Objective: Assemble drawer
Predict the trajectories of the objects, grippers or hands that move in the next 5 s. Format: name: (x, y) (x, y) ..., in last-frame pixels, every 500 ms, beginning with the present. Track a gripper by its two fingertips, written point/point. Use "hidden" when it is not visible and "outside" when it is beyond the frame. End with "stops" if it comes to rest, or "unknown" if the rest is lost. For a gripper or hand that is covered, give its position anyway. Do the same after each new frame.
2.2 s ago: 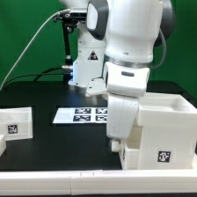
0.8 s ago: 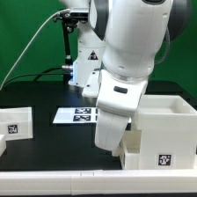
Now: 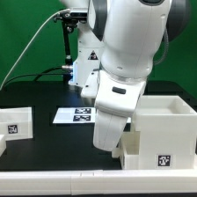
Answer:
gripper: (106, 143)/(112, 121) (106, 143)/(111, 121) (105, 143)/(111, 121) (102, 140)/(109, 117) (93, 140)/(103, 114) (91, 139)/(105, 115) (89, 138)/(106, 116) (81, 136)/(96, 112) (82, 137)/(94, 113) (82, 134)/(93, 111) (85, 138)/(93, 115)

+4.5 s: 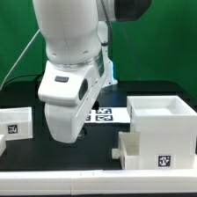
white drawer with knob: (146, 151) (146, 151) (146, 151) (146, 151) (149, 152) (154, 152) stops
gripper: (82, 134)/(93, 111) (85, 138)/(93, 115) (86, 142)/(94, 119) (91, 144)/(101, 120) (104, 151)/(113, 129) (114, 155)/(125, 134) (110, 155)/(121, 134) (90, 139)/(105, 120) (89, 140)/(104, 121) (76, 131)/(94, 114) (76, 132)/(94, 115)

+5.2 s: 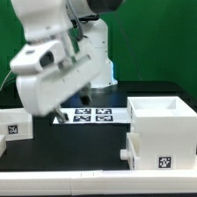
white drawer with knob: (11, 124) (11, 124) (11, 124) (11, 124) (11, 124) (11, 124) (11, 124) (10, 122) (7, 114) (3, 111) (2, 111)
gripper: (66, 121)/(85, 106) (56, 108)/(72, 96) (38, 102)/(47, 93) (34, 103)/(42, 95) (11, 104)/(16, 96) (6, 107)/(8, 99) outside outside outside outside outside

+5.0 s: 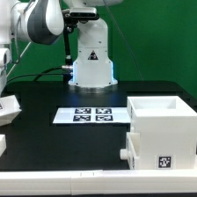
white drawer with knob: (2, 111) (3, 117) (3, 123) (3, 124) (3, 124) (3, 124) (3, 124) (3, 124) (1, 124) (14, 123) (22, 120)
gripper: outside (2, 109)/(2, 109) (2, 109)/(2, 107) outside/(8, 103) outside/(3, 102) outside/(12, 101) outside/(15, 102) outside/(19, 112) (5, 115)/(9, 115) (25, 113)/(27, 112) (32, 110)/(33, 110)

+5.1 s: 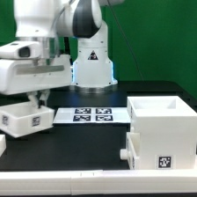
white drawer with knob: (24, 119) (33, 113) (53, 114) (56, 114) (69, 116) (76, 120) (82, 122) (86, 124) (91, 127) (98, 131) (105, 133)
gripper: (39, 106)/(40, 106) (45, 102)/(46, 102) (60, 102)/(60, 101) (61, 102)/(61, 101) (70, 101)/(71, 101) (74, 102)/(74, 102) (85, 104)/(85, 104) (86, 108)/(86, 108) (85, 110)/(85, 110) (92, 116)/(91, 115) (102, 115)/(102, 115)

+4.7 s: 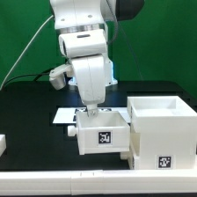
white drawer with knob: (101, 132) (108, 133) (115, 134) (121, 135) (127, 135) (130, 135) (130, 135) (139, 134) (150, 134) (160, 131) (154, 134)
gripper: (92, 116)/(92, 115) (106, 116)/(106, 115) (113, 117)/(113, 116) (113, 117)/(113, 116) (122, 116)/(122, 116) (121, 114)/(120, 108) (93, 110)/(95, 102) (94, 131)/(96, 120) (119, 131)/(121, 120) (123, 132)/(125, 120) (117, 133)/(121, 121)

